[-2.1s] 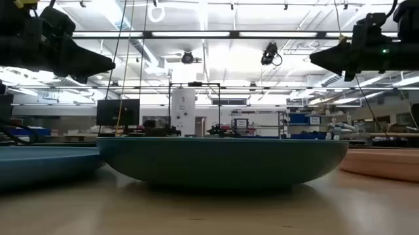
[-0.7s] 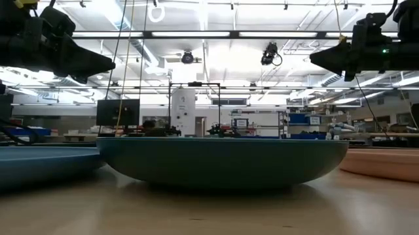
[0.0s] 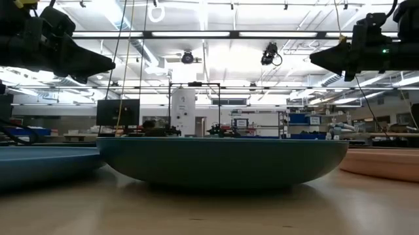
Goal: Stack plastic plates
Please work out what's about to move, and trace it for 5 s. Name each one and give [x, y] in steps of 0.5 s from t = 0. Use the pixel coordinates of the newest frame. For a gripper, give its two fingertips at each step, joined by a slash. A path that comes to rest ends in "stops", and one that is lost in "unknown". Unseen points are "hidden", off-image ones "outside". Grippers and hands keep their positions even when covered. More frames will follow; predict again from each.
robot's left gripper: [114, 65]/[111, 62] [114, 65]/[111, 62] [114, 65]/[111, 62] [115, 61]/[112, 55] [114, 36]/[111, 28] [115, 33]/[112, 24] [119, 40]/[117, 34] [121, 62]/[122, 57] [119, 72]/[121, 66] [114, 78]/[116, 74] [117, 77]/[120, 73]
robot's right gripper: [309, 57]/[310, 61] [309, 57]/[310, 61] [309, 57]/[310, 61] [309, 57]/[310, 61] [314, 35]/[313, 42] [301, 35]/[300, 40] [266, 51]/[267, 54] [233, 77]/[234, 79] [210, 97]/[210, 97] [200, 114]/[199, 111] [217, 115]/[220, 115]

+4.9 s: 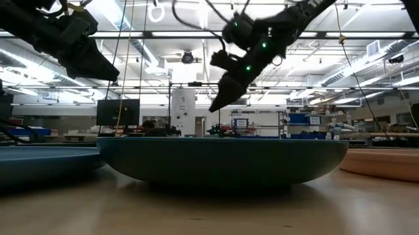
green plastic plate: hidden hidden hidden hidden [192, 141] [184, 126] [184, 122] [184, 121] [185, 121] [178, 113] [167, 114]
robot's left gripper: [117, 77]/[119, 73] [119, 74]/[122, 69] [119, 74]/[122, 69] [117, 77]/[119, 73] [116, 78]/[118, 74] [121, 75]/[119, 72] [140, 90]/[135, 95] [142, 115]/[133, 123] [138, 122]/[134, 124] [135, 123]/[134, 123] [132, 122]/[131, 122]
robot's right gripper: [211, 112]/[213, 111] [228, 125]/[232, 126] [227, 147]/[230, 148] [225, 145]/[226, 146] [215, 138]/[216, 139] [204, 118]/[204, 119] [204, 117]/[204, 118] [204, 117]/[204, 117] [202, 116]/[202, 116] [199, 111]/[202, 115] [200, 92]/[203, 100]

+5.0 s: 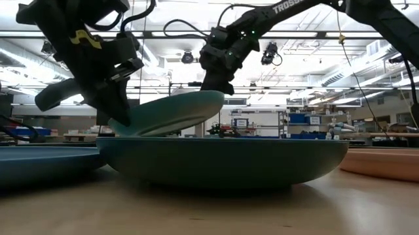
green plastic plate: [167, 114] [168, 109] [162, 100] [125, 78] [65, 88] [36, 101] [14, 108] [21, 94] [27, 82] [20, 83] [14, 96]
blue plastic plate: [16, 167] [16, 167] [16, 167] [16, 167] [16, 167] [16, 167] [18, 141] [16, 149] [15, 168] stops
robot's left gripper: [132, 122]/[131, 122] [134, 113]/[133, 114] [125, 101]/[124, 102] [70, 60]/[69, 60] outside outside outside outside outside stops

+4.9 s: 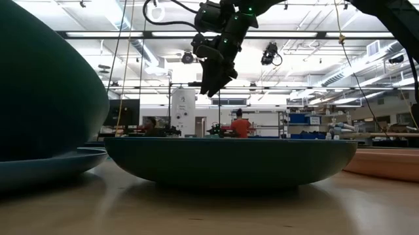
green plastic plate: [14, 88] [14, 125] [15, 137] stops
robot's left gripper: outside outside outside outside outside [36, 30]/outside [66, 68]/[28, 66] [123, 82]/[103, 84] [156, 75]/[141, 75] [178, 90]/[161, 90] [189, 104]/[169, 105]
robot's right gripper: [201, 94]/[208, 97] [199, 92]/[206, 96] [203, 93]/[210, 97] [217, 94]/[218, 100] [243, 85]/[236, 92] [272, 99]/[257, 103] [294, 96]/[276, 105] [309, 116]/[309, 126] [343, 133]/[340, 136] [376, 130]/[364, 126] [375, 128]/[364, 122]

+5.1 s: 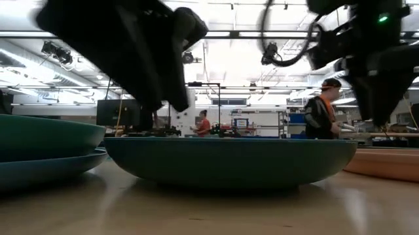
green plastic plate: [230, 163] [230, 163] [230, 163] [230, 156] [230, 120] [230, 85] [109, 35] [11, 100] [15, 128] [16, 133] [16, 133]
robot's left gripper: [185, 110]/[164, 111] [203, 78]/[177, 69] [186, 118]/[153, 126] [162, 168]/[126, 190] [145, 176]/[141, 178] [154, 80]/[150, 80] outside outside outside outside outside
robot's right gripper: [383, 126]/[371, 120] outside/[409, 110] outside/[409, 109] outside/[407, 109] outside/[407, 109] outside/[405, 109] outside/[399, 108] outside/[396, 108] outside/[400, 109] outside outside

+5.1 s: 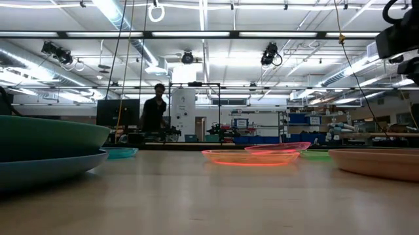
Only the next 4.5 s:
opaque peach plastic plate: [405, 164] [405, 164] [406, 164] [404, 146] [387, 76] [379, 44] [374, 23] [368, 7] [356, 7] [215, 9]
robot's right gripper: outside outside outside outside [388, 118]/[387, 118] [359, 84]/[359, 86] [353, 71]/[352, 73] [350, 62]/[349, 67] [334, 30]/[329, 53] [316, 24]/[311, 44]

